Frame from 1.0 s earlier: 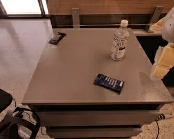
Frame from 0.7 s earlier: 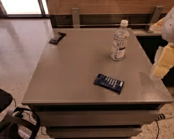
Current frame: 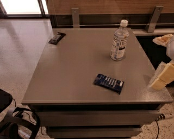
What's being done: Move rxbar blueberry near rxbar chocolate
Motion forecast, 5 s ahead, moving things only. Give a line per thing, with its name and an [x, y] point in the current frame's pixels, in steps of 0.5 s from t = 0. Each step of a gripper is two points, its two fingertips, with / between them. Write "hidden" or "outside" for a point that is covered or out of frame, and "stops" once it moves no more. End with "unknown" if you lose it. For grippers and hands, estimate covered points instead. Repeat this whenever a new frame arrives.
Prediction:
robot gripper: [149, 89]/[153, 40] [138, 89]/[148, 46] [131, 89]/[143, 50] [126, 91]/[138, 54] [123, 95]/[133, 58] [119, 95]/[128, 59] [114, 96]/[124, 61] [110, 97]/[119, 64] [107, 96]/[114, 67] [105, 92]/[111, 70] [104, 86]/[107, 75]

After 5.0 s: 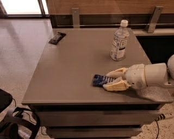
blue rxbar blueberry bar: [108, 82] [108, 82] [107, 80] [101, 67] [95, 53] [90, 42] [85, 34] [81, 28] [77, 28] [74, 30] [73, 34]
robot gripper: [104, 86]/[107, 75] [104, 86]/[107, 74] [104, 84]/[107, 73] [98, 70]/[101, 59] [92, 56]/[96, 45] [86, 44]/[91, 33] [81, 36]/[86, 26] [76, 30]/[82, 22] [73, 30]/[79, 22] [69, 32]/[74, 25] [67, 35]/[72, 28]

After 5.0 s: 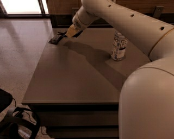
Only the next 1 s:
blue rxbar blueberry bar: [73, 34] [71, 37] [70, 40]
robot gripper: [67, 35]/[72, 28] [65, 39]/[70, 32] [64, 42]/[69, 34]

